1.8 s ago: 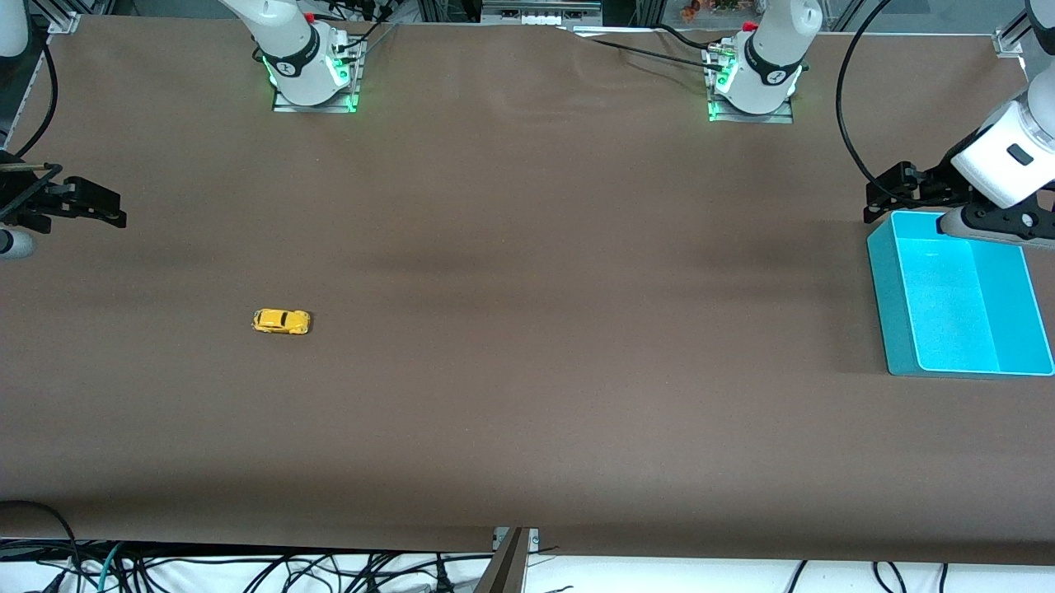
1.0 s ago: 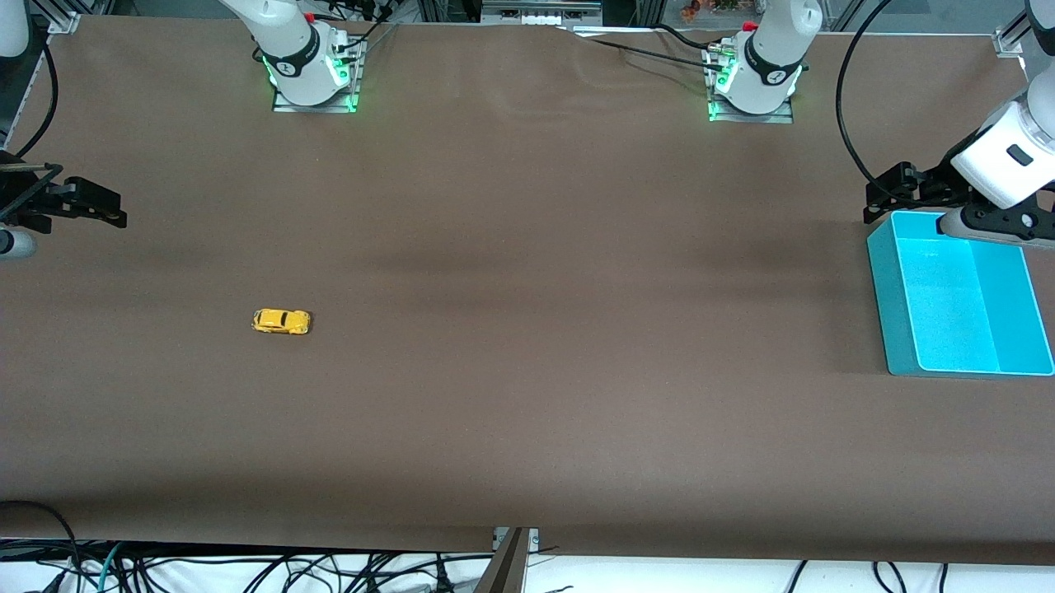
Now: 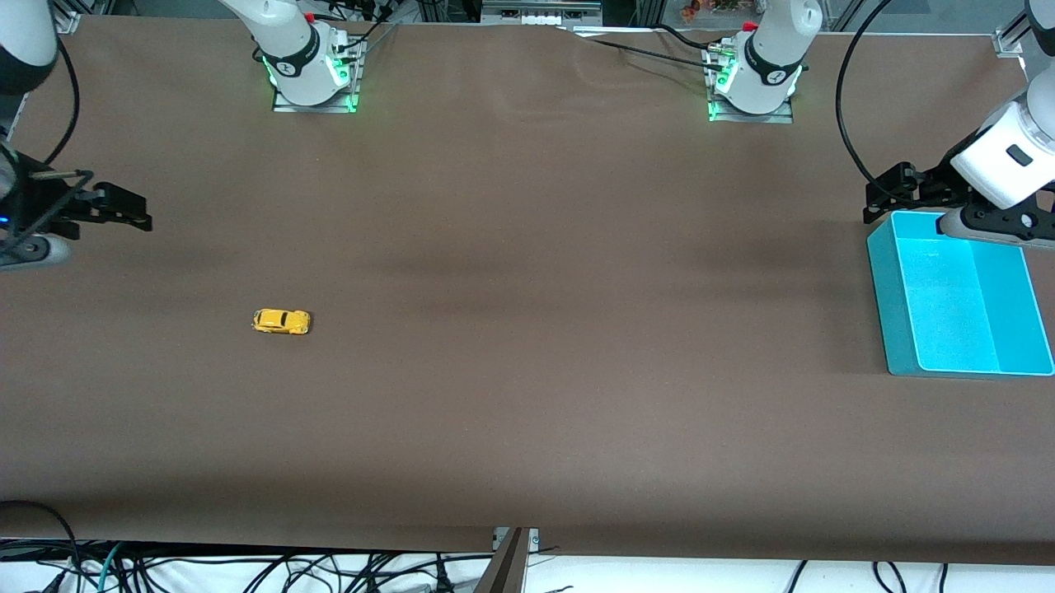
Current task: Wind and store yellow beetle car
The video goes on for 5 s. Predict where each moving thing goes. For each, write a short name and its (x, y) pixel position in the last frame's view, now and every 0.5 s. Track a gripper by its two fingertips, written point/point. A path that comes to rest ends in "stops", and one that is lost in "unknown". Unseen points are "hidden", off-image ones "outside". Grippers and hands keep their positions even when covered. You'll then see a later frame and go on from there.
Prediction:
yellow beetle toy car: (282, 321) (282, 321) (282, 321) (282, 321) (282, 321) (282, 321) (282, 321) (283, 320) (270, 317) (208, 312) (182, 310)
robot's right gripper: (80, 232)/(146, 225) (140, 239)/(203, 224) (186, 264)/(230, 226) (230, 309)/(247, 260) (253, 326)/(260, 282) (258, 325)/(263, 284) (263, 329)/(267, 290) (270, 327)/(273, 302) (266, 324)/(268, 307) (175, 317)/(178, 299) (167, 318)/(170, 299)

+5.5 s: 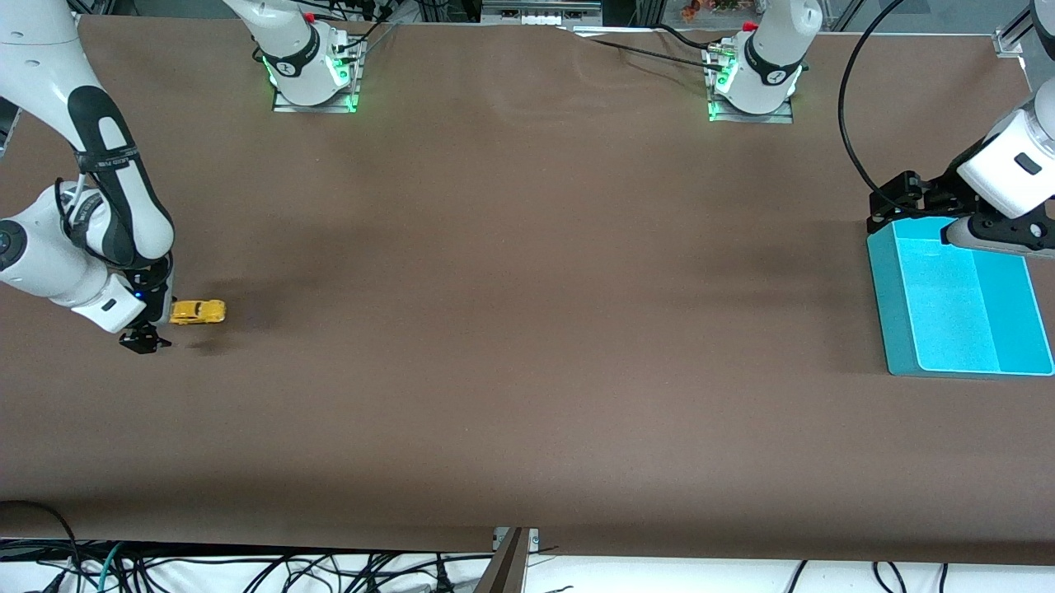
yellow beetle toy car: (196, 311) (359, 308) (537, 299) (715, 290) (836, 283) stops
robot's left gripper: (872, 226)/(939, 235) (872, 226)/(939, 235) (872, 226)/(939, 235) (872, 226)/(939, 235) (871, 226)/(938, 235) (850, 240)/(911, 249) (861, 260)/(906, 292) (864, 297)/(887, 342) (846, 281)/(852, 324) (837, 254)/(842, 294) (842, 263)/(848, 301)
robot's right gripper: (166, 344)/(171, 303) (165, 352)/(171, 310) (162, 357)/(181, 314) (179, 351)/(212, 312) (195, 323)/(241, 300) (171, 267)/(227, 256) (126, 248)/(189, 239) (69, 228)/(139, 223) (65, 217)/(134, 215) stops

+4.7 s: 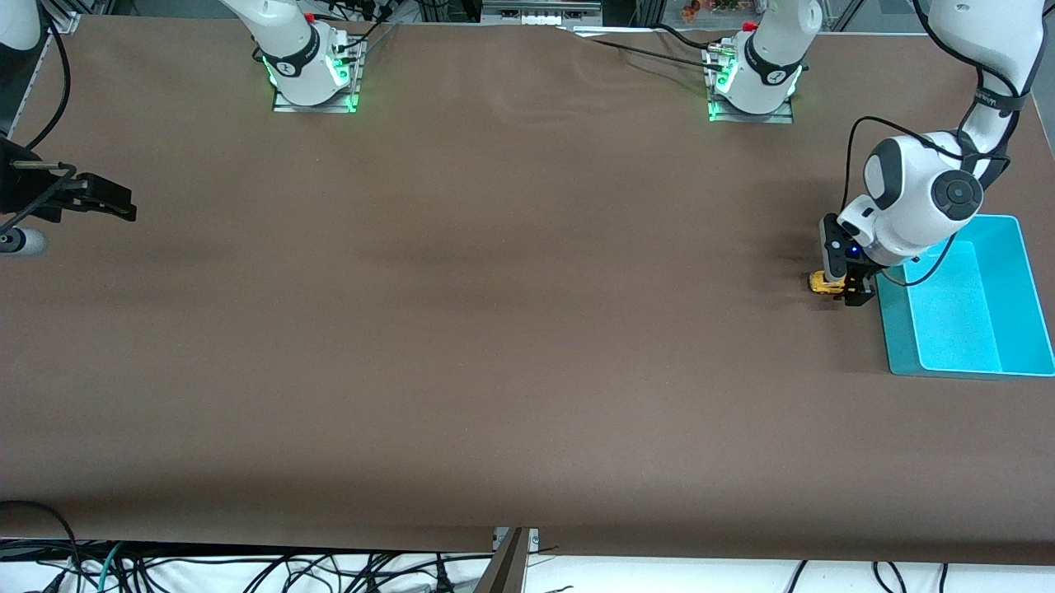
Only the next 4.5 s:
yellow beetle toy car: (836, 283) (836, 283) (841, 282) (887, 266) (938, 269) (942, 293) (935, 300) (935, 300) hidden (935, 300)
robot's left gripper: (834, 258)/(839, 297) (841, 264)/(845, 299) (841, 275)/(842, 295) (898, 252)/(898, 278) (949, 250)/(949, 275) (940, 285)/(940, 308) (959, 281)/(959, 322) (1002, 258)/(1015, 310) (904, 261)/(936, 311) (831, 234)/(885, 271)

